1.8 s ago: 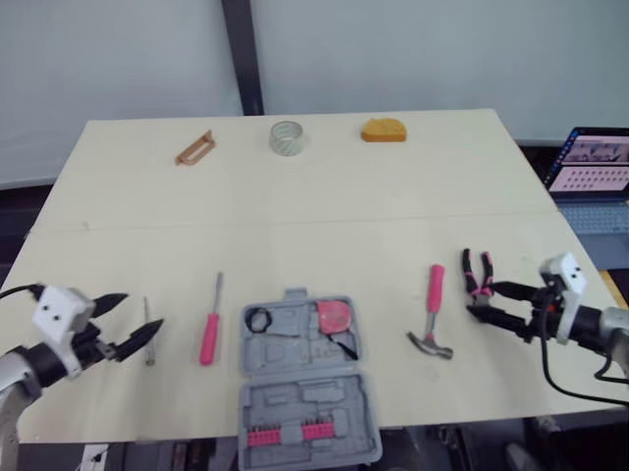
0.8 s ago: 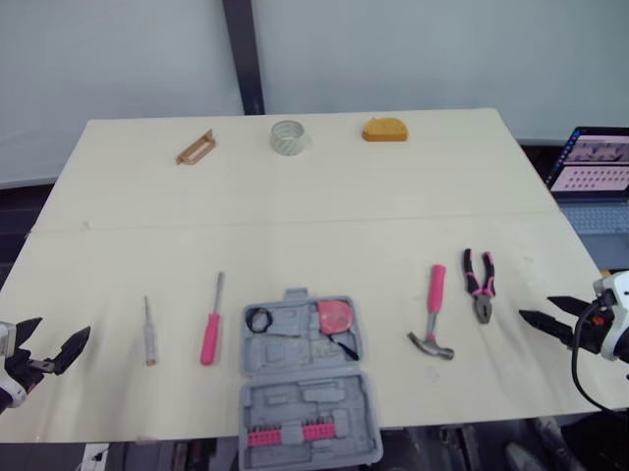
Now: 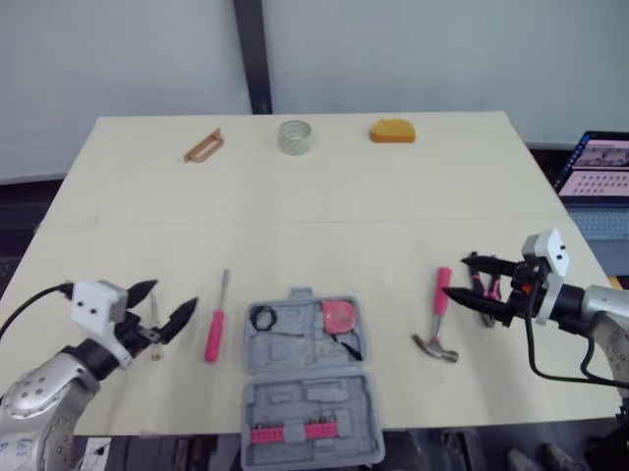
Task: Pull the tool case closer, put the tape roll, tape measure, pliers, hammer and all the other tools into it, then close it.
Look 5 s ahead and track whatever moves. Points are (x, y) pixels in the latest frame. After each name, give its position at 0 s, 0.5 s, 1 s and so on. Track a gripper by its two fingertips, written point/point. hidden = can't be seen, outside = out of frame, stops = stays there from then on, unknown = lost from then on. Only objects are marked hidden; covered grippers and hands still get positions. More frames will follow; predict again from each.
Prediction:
pink and black pliers: (486, 287) (486, 287) (486, 287) (484, 284) (447, 279) (387, 273) (320, 314) (291, 338) (285, 340) (282, 343) (281, 344)
clear tester screwdriver: (155, 330) hidden (155, 330) (155, 330) (154, 331) (151, 332) (148, 332) (146, 332) (144, 333) stops
left gripper: (158, 281)/(198, 297) (300, 276)/(311, 326) (341, 271)/(346, 324) (350, 270)/(354, 324) (326, 272)/(331, 325) (283, 277)/(292, 328) (233, 308)/(245, 359) (218, 322)/(233, 372) stops
right gripper: (441, 288)/(461, 260) (451, 300)/(488, 292) (461, 305)/(497, 299) (473, 304)/(490, 301) (453, 299)/(460, 294) (410, 295)/(415, 283) (352, 323)/(352, 310) (321, 341)/(321, 332) (313, 343)/(313, 334) stops

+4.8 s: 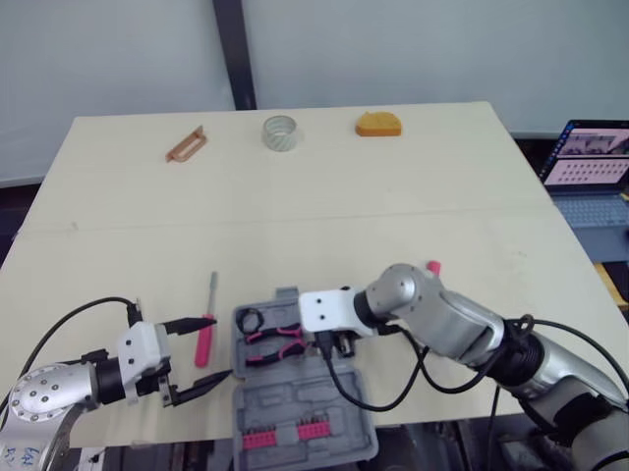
right gripper: (311, 346)/(311, 338) (309, 345)/(309, 336) (307, 344)/(307, 335) (305, 342)/(305, 334) (303, 344)/(303, 336) (301, 346)/(301, 337) (299, 350)/(299, 339) (270, 341)/(275, 323) (261, 331)/(263, 322) (265, 333)/(265, 329) (266, 337)/(266, 333)

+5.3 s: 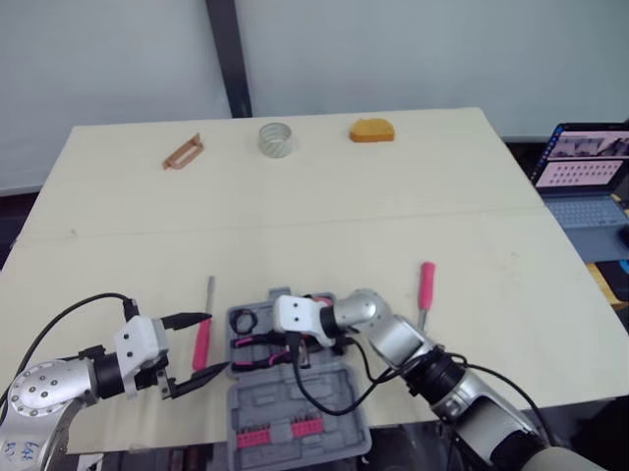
pink and black pliers: (277, 352) (279, 355) (279, 354) (279, 354) (279, 354) (279, 354) (279, 354) (279, 354) (286, 349) (292, 339) (294, 328)
grey plastic tool case: (295, 379) (298, 383) (299, 383) (299, 383) (299, 383) (299, 383) (299, 383) (299, 383) (304, 381) (303, 371) (306, 359)
left gripper: (212, 315)/(230, 361) (215, 315)/(233, 362) (164, 297)/(194, 330) (66, 332)/(106, 348) (96, 332)/(129, 352) (178, 336)/(192, 357) (224, 368)/(226, 372) (237, 381)/(238, 385) (244, 376)/(245, 380) (250, 358)/(251, 362) (253, 347)/(254, 351)
right gripper: (265, 339)/(265, 336) (268, 342)/(268, 339) (371, 316)/(383, 279) (486, 319)/(512, 302) (464, 319)/(486, 297) (404, 327)/(416, 302) (365, 348)/(366, 345) (358, 360)/(359, 357) (353, 365)/(354, 362) (355, 365)/(356, 361) (356, 352)/(357, 349)

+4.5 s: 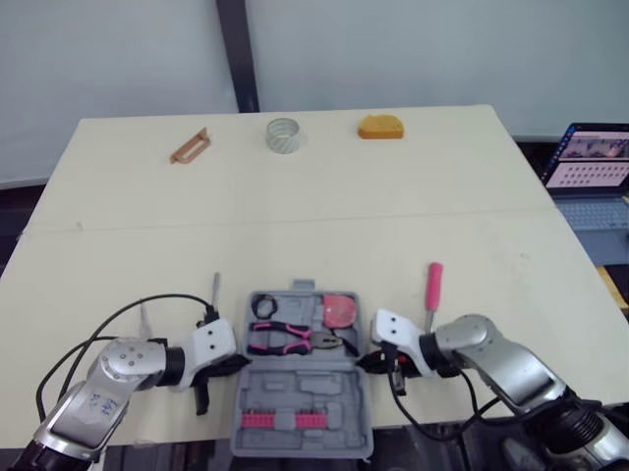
pink and black pliers: (292, 339) (294, 328) (297, 317) (299, 308) stops
grey plastic tool case: (303, 371) (306, 359) (308, 347) (311, 337) stops
left gripper: (250, 358)/(251, 362) (253, 347)/(254, 351) (257, 336)/(258, 340) (260, 327)/(262, 330) (261, 324)/(263, 327) (261, 322)/(263, 325) (261, 322)/(263, 325) (259, 324)/(261, 327) (257, 326)/(259, 329) (255, 329)/(257, 332) (164, 315)/(185, 325)
right gripper: (355, 365)/(356, 361) (356, 352)/(357, 349) (357, 340)/(358, 337) (358, 329)/(359, 326) (358, 325)/(359, 322) (358, 323)/(359, 320) (358, 322)/(359, 319) (358, 322)/(359, 319) (358, 322)/(359, 320) (359, 323)/(360, 320) (432, 311)/(447, 303)

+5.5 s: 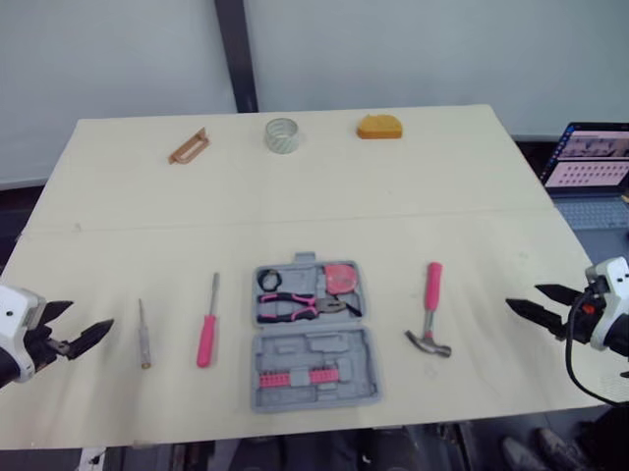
clear tester screwdriver: (144, 338) (143, 339) (142, 340) (144, 339) (151, 333) (154, 330) (152, 332) (152, 331) stops
left gripper: (74, 302)/(114, 319) (77, 299)/(118, 316) (81, 296)/(122, 313) (86, 292)/(127, 309) (88, 291)/(129, 308) (57, 294)/(102, 305) (29, 300)/(80, 301) (95, 312)/(144, 302) (119, 321)/(163, 314) (130, 326)/(171, 320) (146, 323)/(162, 320)
right gripper: (505, 299)/(534, 286) (505, 295)/(535, 282) (505, 291)/(536, 279) (504, 290)/(535, 278) (501, 291)/(532, 278) (493, 287)/(523, 274) (466, 282)/(490, 265) (371, 285)/(375, 245) (345, 290)/(340, 243) stops

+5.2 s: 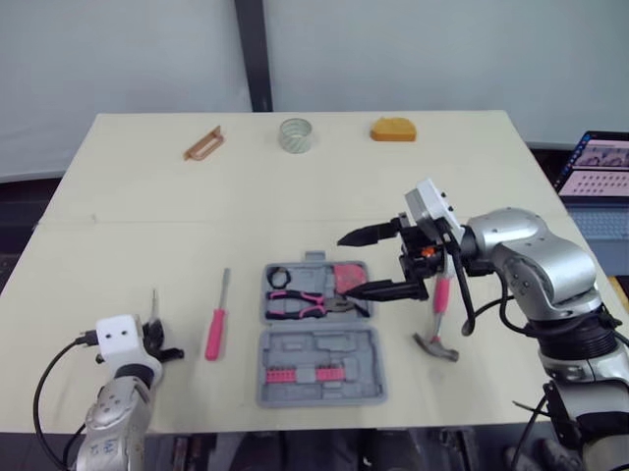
clear tester screwdriver: (154, 327) (195, 276) (262, 299) (302, 324) (311, 333) (312, 336) (310, 336) (311, 336) (309, 337) stops
left gripper: (151, 322)/(157, 321) (196, 274)/(199, 278) (256, 296)/(257, 301) (296, 320)/(294, 325) (311, 331)/(309, 336) (316, 335)/(316, 339) (316, 335)/(314, 339) (317, 334)/(316, 339) (319, 326)/(317, 348) (320, 319)/(318, 357) (311, 280)/(319, 317)
right gripper: (343, 293)/(336, 243) (356, 299)/(356, 251) (378, 323)/(379, 275) (395, 339)/(395, 289) (401, 341)/(399, 291) stops

